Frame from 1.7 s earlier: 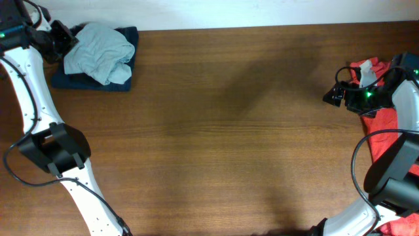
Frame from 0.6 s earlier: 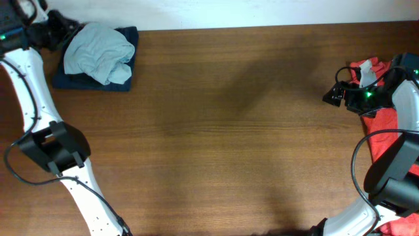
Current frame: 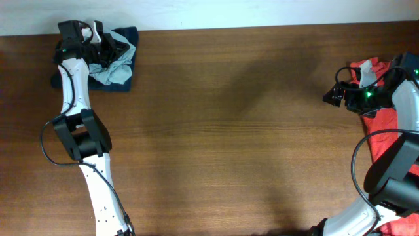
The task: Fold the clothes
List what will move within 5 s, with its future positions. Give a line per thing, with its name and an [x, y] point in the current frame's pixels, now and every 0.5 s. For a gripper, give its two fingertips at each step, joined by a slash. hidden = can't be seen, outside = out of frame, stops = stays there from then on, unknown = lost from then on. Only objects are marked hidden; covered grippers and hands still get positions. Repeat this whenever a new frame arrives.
robot's left gripper: [129, 47]/[130, 47] [105, 19]/[105, 19] [95, 46]/[95, 46] [101, 11]/[101, 11] [128, 26]/[156, 8] [135, 35]/[164, 19] stops
robot's right gripper: [324, 99]/[347, 107] [324, 99]/[347, 107] [324, 99]/[347, 107] [324, 99]/[347, 107] [324, 99]/[347, 107] [323, 99]/[347, 107] [314, 81]/[350, 73] [330, 197]/[386, 170] [309, 187]/[357, 166] [292, 141]/[331, 129] [290, 141]/[324, 136]

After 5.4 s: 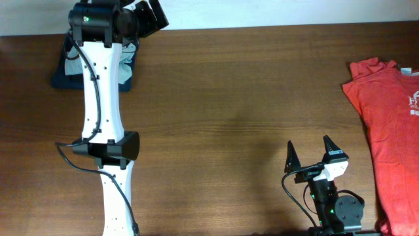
robot's left gripper: [134, 36]/[164, 19] [134, 36]/[164, 19] [134, 36]/[164, 19] [134, 36]/[164, 19] [128, 39]/[158, 22] [123, 156]/[155, 139] [132, 146]/[157, 132] [124, 168]/[149, 155] [117, 175]/[143, 161] [110, 159]/[141, 151] [114, 150]/[150, 152]

